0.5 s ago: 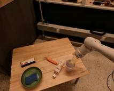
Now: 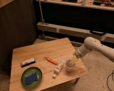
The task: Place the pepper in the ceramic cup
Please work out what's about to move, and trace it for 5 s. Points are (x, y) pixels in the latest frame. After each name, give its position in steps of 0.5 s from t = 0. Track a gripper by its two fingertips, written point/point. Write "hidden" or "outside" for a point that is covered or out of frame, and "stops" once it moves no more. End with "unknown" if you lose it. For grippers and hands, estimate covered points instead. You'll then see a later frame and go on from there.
robot's right gripper: (69, 63)/(71, 54) (69, 63)/(71, 54) (69, 63)/(71, 54) (69, 63)/(71, 54) (64, 60)/(68, 51) (52, 55)/(56, 46) (49, 57)/(53, 48) (48, 58)/(52, 49) (47, 60)/(51, 51) (46, 62)/(50, 53) (46, 62)/(49, 55)

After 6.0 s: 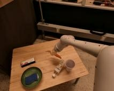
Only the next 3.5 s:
orange pepper: (55, 54) (62, 48) (69, 49) (72, 55) (71, 56) (69, 58) (69, 59) (69, 60)
robot's right gripper: (51, 52)/(51, 52) (59, 44)/(59, 44) (66, 46)/(67, 45) (69, 51)/(69, 51) (67, 52)/(68, 52) (66, 55)/(66, 54) (65, 59)/(65, 52) (66, 61)/(65, 51)

